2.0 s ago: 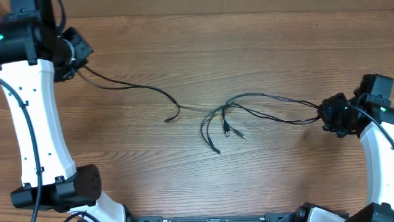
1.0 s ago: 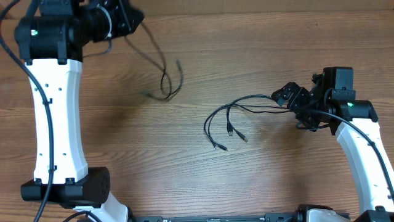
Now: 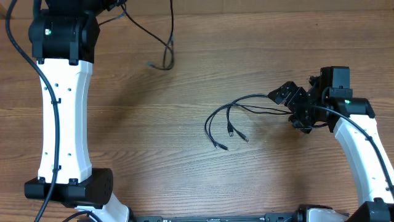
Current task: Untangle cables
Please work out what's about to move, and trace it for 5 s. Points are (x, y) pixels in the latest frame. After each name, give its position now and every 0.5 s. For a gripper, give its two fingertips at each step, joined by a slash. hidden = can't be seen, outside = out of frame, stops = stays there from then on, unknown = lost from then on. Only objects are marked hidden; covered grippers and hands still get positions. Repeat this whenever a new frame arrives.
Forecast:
black cable with silver plugs: (160, 33) (179, 21) (181, 30) (132, 31) (105, 40) stops
robot's left gripper: outside outside outside outside (30, 45)/(49, 27) (100, 21)/(125, 8) (166, 44)/(195, 39) (192, 51)/(220, 57) (244, 68)/(265, 83) (274, 107)/(285, 125) (260, 118)/(268, 137)
robot's right gripper: (270, 96)/(289, 117) (270, 96)/(289, 117) (270, 96)/(289, 117) (270, 96)/(289, 117) (270, 96)/(289, 117) (270, 96)/(289, 117) (269, 92)/(287, 113) (312, 76)/(328, 100) (355, 83)/(371, 112) (362, 87)/(379, 116) (362, 87)/(379, 116)

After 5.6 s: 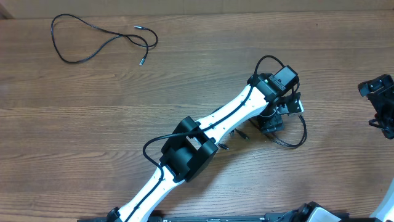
black USB cable: (255, 120) (255, 120) (255, 120) (256, 119) (263, 112) (260, 108) (243, 105) (216, 89) (203, 93) stops
black USB cable: (255, 120) (255, 120) (255, 120) (257, 118) (266, 105) (256, 77) (219, 50) (161, 26) (149, 32) (142, 37) (96, 64)
robot's left gripper: (267, 111)/(273, 131) (263, 117)/(269, 136) (264, 116)/(269, 134) (266, 120)/(268, 125) (288, 89)/(288, 89) (272, 22)/(273, 22) outside outside outside outside (27, 7)/(27, 7)

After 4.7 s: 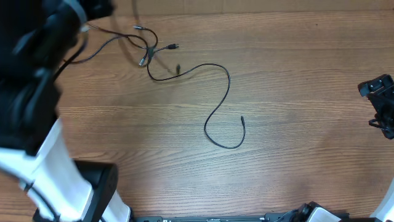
black USB cable: (139, 39) (68, 80) (60, 91) (62, 101) (63, 108) stops
robot's left gripper: outside (5, 22)/(5, 22) outside outside/(2, 74) (57, 81)/(72, 67) (32, 104)/(52, 88) (47, 130)/(69, 115) (30, 130)/(53, 110) (34, 146)/(60, 120) (50, 144)/(67, 116) (48, 142)/(59, 118)

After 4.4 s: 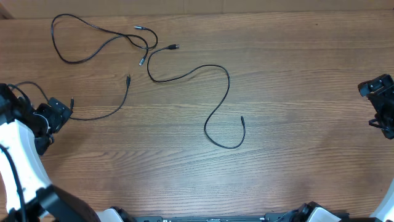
robot's left gripper: (51, 141)/(69, 114) (50, 145)/(62, 120) (43, 139)/(56, 115) (50, 141)/(61, 121) (56, 133)/(57, 131) (62, 131)/(62, 131) (68, 125)/(70, 121) (58, 134)/(80, 116) (65, 126)/(85, 116) (72, 128)/(86, 123) (78, 126)/(78, 126)

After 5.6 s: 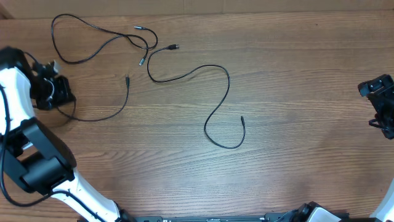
black USB cable: (67, 106) (76, 110) (86, 113) (96, 117) (96, 117) (96, 117) (96, 117) (93, 120) (82, 112) (61, 114) (57, 117)
robot's left gripper: (76, 99)/(76, 99) (97, 94)/(97, 94) (123, 101)/(123, 101) (117, 96)/(137, 85) (58, 120)/(83, 102) (22, 138)/(40, 119) (40, 140)/(52, 129) (44, 143)/(44, 143) (27, 120)/(27, 119) outside outside

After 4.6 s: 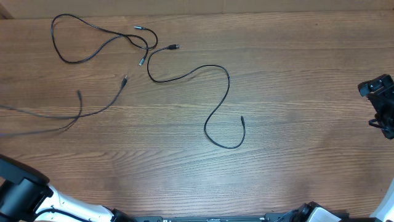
black USB cable: (57, 115) (57, 117) (57, 117) (57, 117) (57, 117) (57, 117) (62, 117) (69, 117) (75, 117) stops
robot's left gripper: outside outside/(4, 103) (52, 99)/(68, 89) (67, 112)/(80, 105) (75, 112)/(75, 112) (77, 102)/(77, 102) (89, 93)/(89, 93) (108, 99)/(108, 99) (116, 105)/(119, 104) (111, 94)/(132, 88) (97, 58)/(117, 37)

